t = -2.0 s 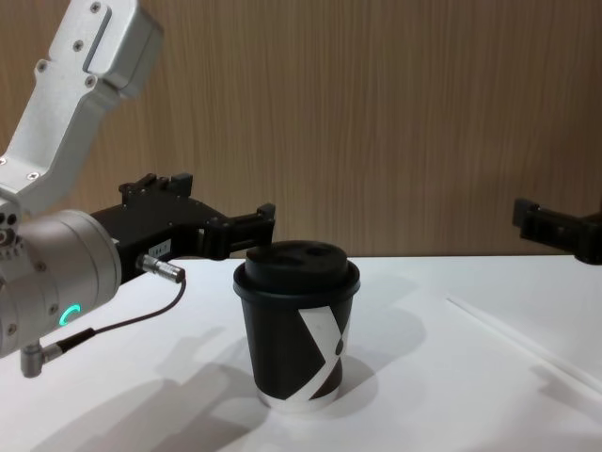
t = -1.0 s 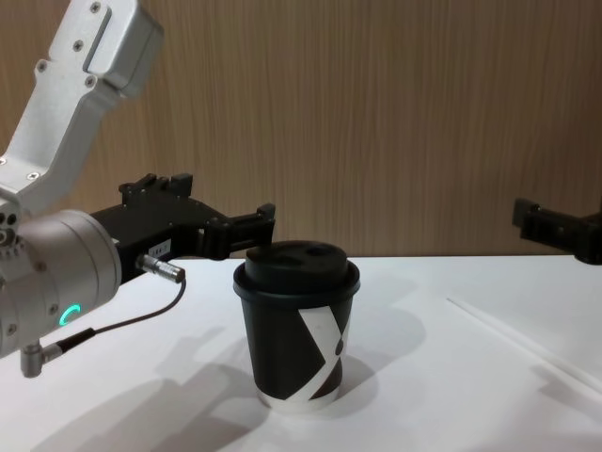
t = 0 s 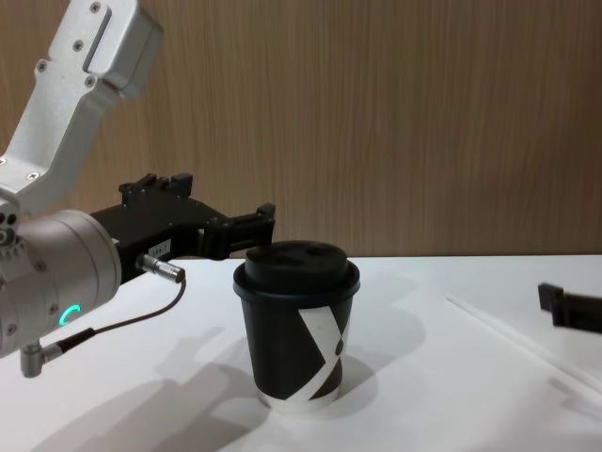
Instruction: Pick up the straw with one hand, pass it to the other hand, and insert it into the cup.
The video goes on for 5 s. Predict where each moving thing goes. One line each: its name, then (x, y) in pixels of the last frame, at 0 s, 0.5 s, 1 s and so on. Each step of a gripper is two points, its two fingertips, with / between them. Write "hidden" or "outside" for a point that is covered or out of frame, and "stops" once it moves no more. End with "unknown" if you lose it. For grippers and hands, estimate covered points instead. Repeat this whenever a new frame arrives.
white straw: (529, 347) (529, 347) (529, 347) (529, 347) (529, 346) (529, 345) (527, 337) (523, 317) (499, 256) (446, 137) (387, 60)
right gripper: (546, 296)/(600, 266) (549, 336)/(600, 305) (559, 352)/(600, 321) (564, 362)/(600, 334) (570, 367)/(600, 347) (577, 368)/(598, 358) (578, 362)/(591, 356) (577, 343)/(586, 339) (553, 287)/(560, 284) (497, 175)/(503, 172) (432, 99)/(438, 95)

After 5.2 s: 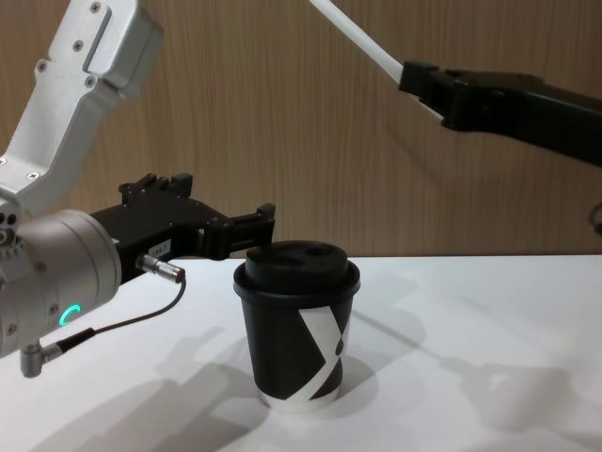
white straw: (362, 40) (356, 37) (349, 33) stops
left gripper: (185, 180)/(268, 211) (191, 151)/(275, 174) (196, 122)/(282, 137) (197, 65)/(285, 65) (203, 15)/(288, 0) (240, 22)/(293, 0) (277, 29)/(298, 0) (304, 31)/(304, 0) (315, 24)/(312, 0) (320, 11)/(317, 0) (320, 3)/(319, 0)
right gripper: (404, 78)/(409, 74) (392, 70)/(398, 66) (380, 62)/(386, 58) (377, 59)/(383, 56) stops

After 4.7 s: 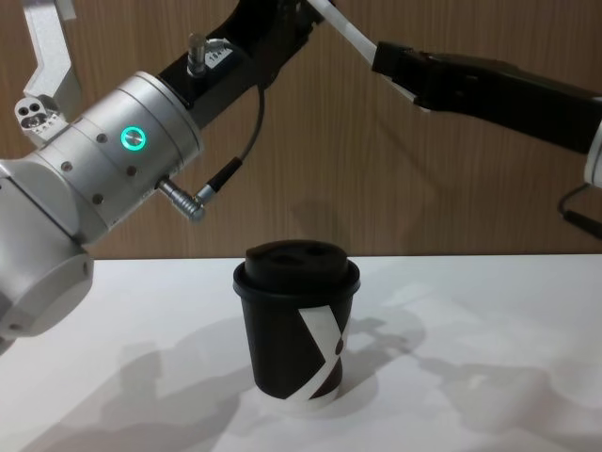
white straw: (347, 31) (347, 32) (344, 35) (337, 43) (310, 68) (294, 87) (290, 94) (288, 106) (287, 118) (288, 128) (291, 135)
left gripper: (321, 6)/(318, 0) (320, 2)/(319, 0) (319, 0)/(319, 0) (316, 0)/(316, 0) (305, 12)/(307, 8) (297, 31)/(300, 29) (296, 36)/(300, 35) (295, 48)/(300, 47) (294, 62)/(299, 61) (296, 76)/(301, 75) (299, 84)/(304, 83)
right gripper: (376, 58)/(382, 55) (376, 58)/(382, 55) (366, 57)/(386, 54) (347, 54)/(398, 55) (338, 54)/(409, 56) stops

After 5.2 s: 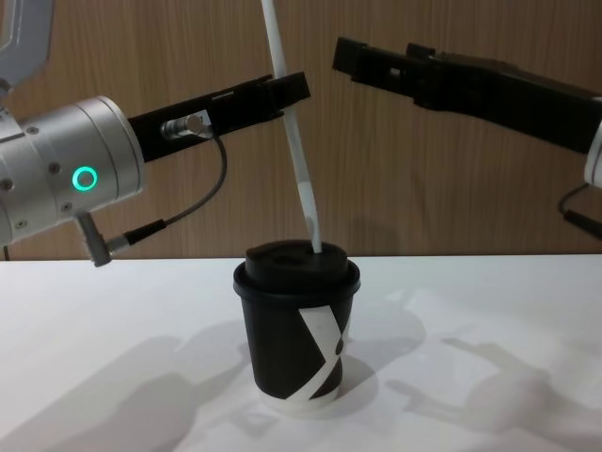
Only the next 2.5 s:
white straw: (293, 137) (300, 151) (321, 196) (328, 247) stops
left gripper: (301, 86)/(306, 85) (308, 99)/(312, 98) (303, 114)/(329, 110) (280, 128)/(344, 121) (267, 148)/(338, 139) (259, 158)/(332, 149)
right gripper: (338, 54)/(409, 56) (338, 54)/(409, 56) (338, 54)/(409, 56) (338, 54)/(409, 56) (367, 69)/(439, 67) (397, 84)/(469, 80)

